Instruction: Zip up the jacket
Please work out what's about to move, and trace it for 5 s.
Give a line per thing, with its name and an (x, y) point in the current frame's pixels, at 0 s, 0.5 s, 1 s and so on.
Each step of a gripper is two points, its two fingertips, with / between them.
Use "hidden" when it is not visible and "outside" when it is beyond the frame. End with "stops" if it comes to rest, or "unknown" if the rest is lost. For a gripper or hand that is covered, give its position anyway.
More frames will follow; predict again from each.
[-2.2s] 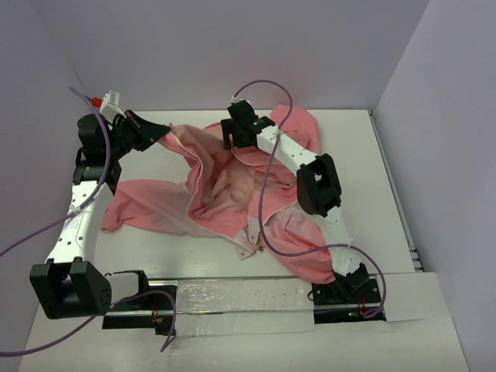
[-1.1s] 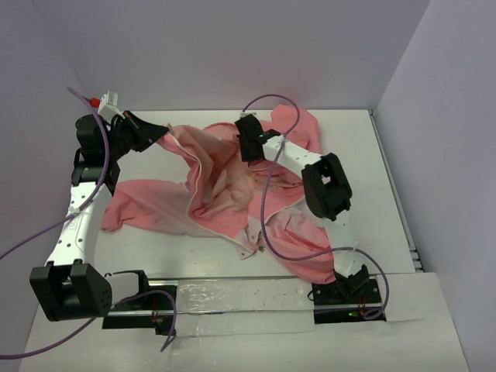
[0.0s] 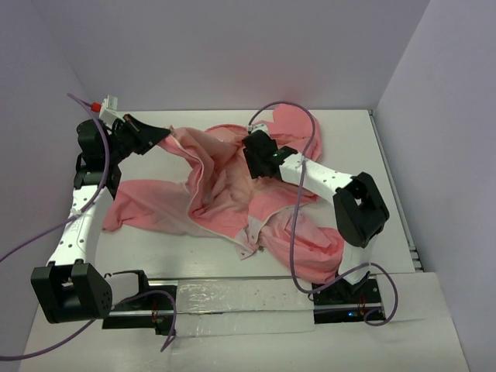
robot's left gripper: (168, 130)/(168, 130) (168, 130)/(168, 130) (168, 130)/(168, 130) (168, 130)/(168, 130) (168, 130)/(168, 130) (169, 130)/(169, 130) (204, 143)/(204, 143) (197, 153)/(197, 153) (189, 155)/(189, 155) stops
robot's right gripper: (258, 170)/(273, 165) (263, 156)/(280, 153) (259, 167)/(275, 163) (257, 170)/(276, 165) (270, 168)/(270, 168) (275, 150)/(275, 150) (269, 150)/(269, 150) (265, 144)/(265, 144) (249, 122)/(250, 124) (242, 112)/(256, 114) (271, 156)/(290, 155)

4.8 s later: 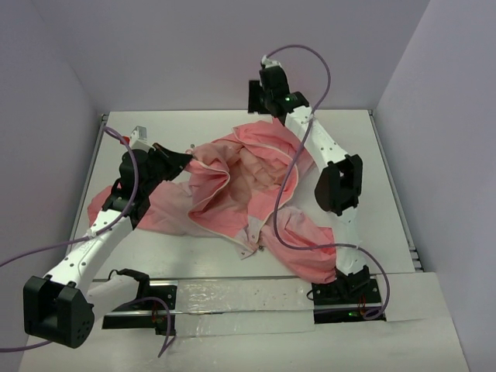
pink jacket: (235, 195) (235, 195) (235, 195) (228, 199) (224, 202) stops
robot's left gripper: (190, 156)/(190, 156) (189, 155)/(189, 155) (189, 154)/(189, 154) (186, 151)/(186, 151) (185, 153)/(185, 153) (184, 154)/(184, 154) (184, 154)/(184, 154) (184, 153)/(184, 153) (181, 152)/(181, 152) (177, 151)/(177, 151) (176, 152)/(176, 152)
robot's right gripper: (250, 109)/(265, 108) (275, 151)/(296, 150) (283, 185)/(297, 186) (242, 225)/(242, 225) (240, 180)/(253, 176) (245, 158)/(264, 155) (280, 176)/(280, 176) (264, 214)/(276, 211) (240, 189)/(261, 180) (234, 175)/(246, 170) (229, 175)/(242, 171)

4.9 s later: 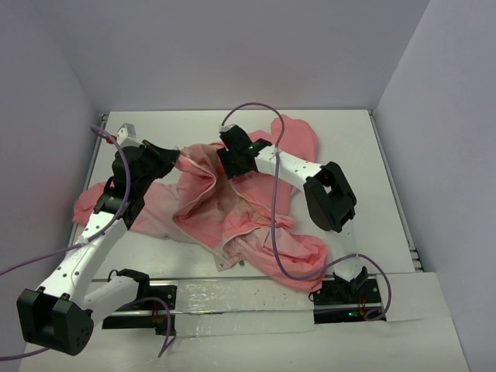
robot's left gripper: (176, 152)/(176, 152) (177, 152)/(177, 152) (177, 152)/(177, 152) (178, 153)/(178, 153) (178, 154)/(178, 154) (177, 154)/(177, 154) (180, 156)/(180, 156) (179, 155)/(179, 155) (178, 156)/(178, 156) (199, 153)/(199, 153) (220, 147)/(220, 147)
robot's right gripper: (229, 175)/(242, 170) (233, 182)/(247, 177) (234, 185)/(249, 180) (233, 178)/(248, 173) (231, 190)/(246, 186) (238, 186)/(238, 186) (245, 164)/(245, 164) (261, 167)/(262, 167) (266, 159)/(266, 159) (246, 159)/(246, 159) (248, 155)/(248, 155)

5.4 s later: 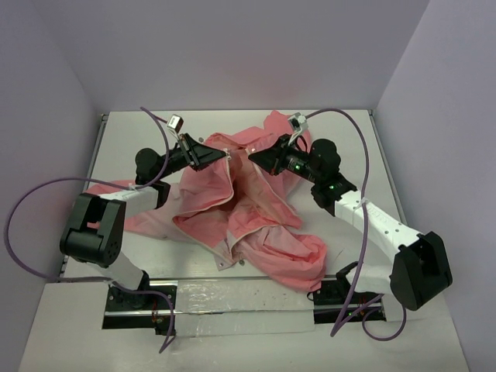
robot's right gripper: (249, 155)/(249, 155) (243, 159)/(243, 159) (237, 161)/(237, 161) (235, 161)/(235, 161) (235, 161)/(235, 161) (235, 160)/(235, 160) (234, 161)/(234, 161) (232, 163)/(232, 163) (232, 164)/(232, 164) (239, 165)/(239, 165) (236, 165)/(236, 165)

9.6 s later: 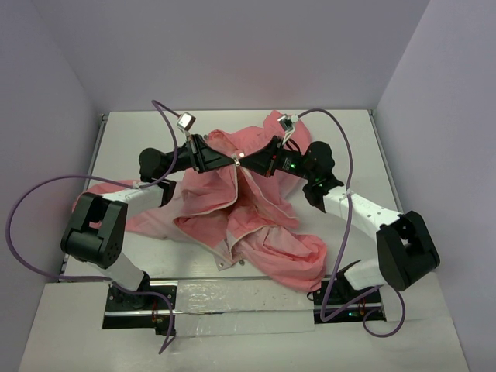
robot's left gripper: (234, 160)/(234, 160) (234, 159)/(234, 159) (238, 161)/(239, 166) (219, 140)/(227, 149) (232, 141)/(239, 149) (237, 149)/(237, 149) (236, 145)/(236, 145) (235, 142)/(235, 142) stops
robot's right gripper: (237, 160)/(237, 160) (236, 157)/(236, 157) (234, 156)/(234, 156) (234, 157)/(234, 157) (234, 157)/(234, 157) (234, 158)/(234, 158) (234, 160)/(243, 151) (231, 155)/(238, 153) (228, 153)/(237, 154) (225, 153)/(231, 154) (228, 154)/(231, 154)

